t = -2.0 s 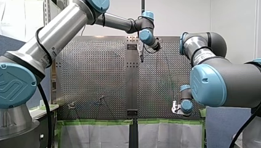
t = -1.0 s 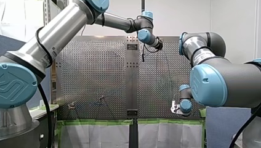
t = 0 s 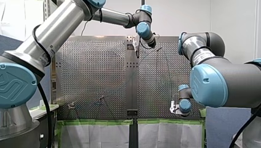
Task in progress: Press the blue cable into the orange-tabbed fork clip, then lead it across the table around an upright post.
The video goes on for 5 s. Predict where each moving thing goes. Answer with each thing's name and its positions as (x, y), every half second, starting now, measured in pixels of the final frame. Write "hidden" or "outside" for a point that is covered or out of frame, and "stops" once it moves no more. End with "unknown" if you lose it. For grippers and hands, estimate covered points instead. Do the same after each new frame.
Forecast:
robot's left gripper: (153, 44) (152, 45) (150, 45) (150, 45) (151, 46) (152, 39) (149, 32) (148, 23) (140, 17) (141, 35) (139, 47)

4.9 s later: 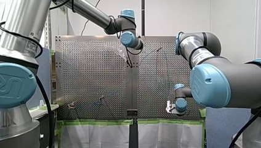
robot's left gripper: (140, 45) (136, 52) (129, 58) (122, 64) (119, 69) (116, 73) (113, 78) (112, 81) stops

